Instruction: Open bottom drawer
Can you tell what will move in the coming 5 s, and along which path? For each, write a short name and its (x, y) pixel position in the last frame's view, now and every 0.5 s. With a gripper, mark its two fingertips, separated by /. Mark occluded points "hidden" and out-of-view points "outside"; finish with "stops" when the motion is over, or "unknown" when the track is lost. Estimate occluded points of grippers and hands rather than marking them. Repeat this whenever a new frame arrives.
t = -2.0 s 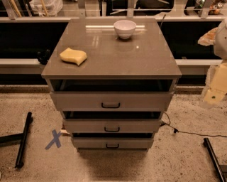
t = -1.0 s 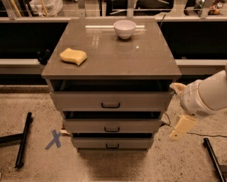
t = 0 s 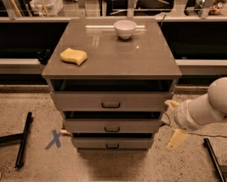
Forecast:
robot gripper: (165, 102)/(169, 149) (159, 114)/(165, 157) (154, 126)/(160, 166) (148, 128)/(155, 166) (139, 132)/(148, 166) (136, 137)/(146, 169) (135, 140)/(144, 171) (136, 143)/(144, 173) (137, 141)/(143, 172) (136, 141)/(142, 172) (135, 138)/(141, 169)

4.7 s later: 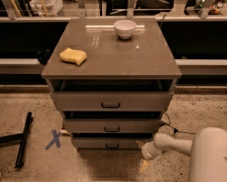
gray drawer with black handle: (112, 141) (112, 141) (112, 141) (112, 141) (112, 141) (112, 143) (112, 146) stops
robot gripper: (136, 141)/(141, 172) (135, 137)/(141, 167) (134, 135)/(140, 163) (134, 135)/(139, 161) (134, 135)/(139, 158) (135, 139)/(137, 153) (135, 145)/(137, 152) (135, 146)/(136, 154) (135, 144)/(137, 155) (135, 142)/(139, 159) (135, 143)/(139, 163)

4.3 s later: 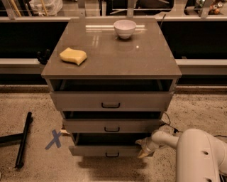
gray drawer with black handle: (112, 145) (112, 146) (112, 146) (112, 148) (112, 155) (112, 156) (111, 157) (112, 158) (112, 159) stops
robot gripper: (135, 142)/(139, 157) (135, 143)/(139, 162) (134, 144)/(138, 166) (134, 149)/(138, 169) (135, 161)/(137, 171) (135, 164)/(137, 175) (135, 167)/(137, 177) (135, 169)/(137, 180) (134, 170)/(136, 181) (134, 171)/(136, 181) (135, 171)/(138, 181)

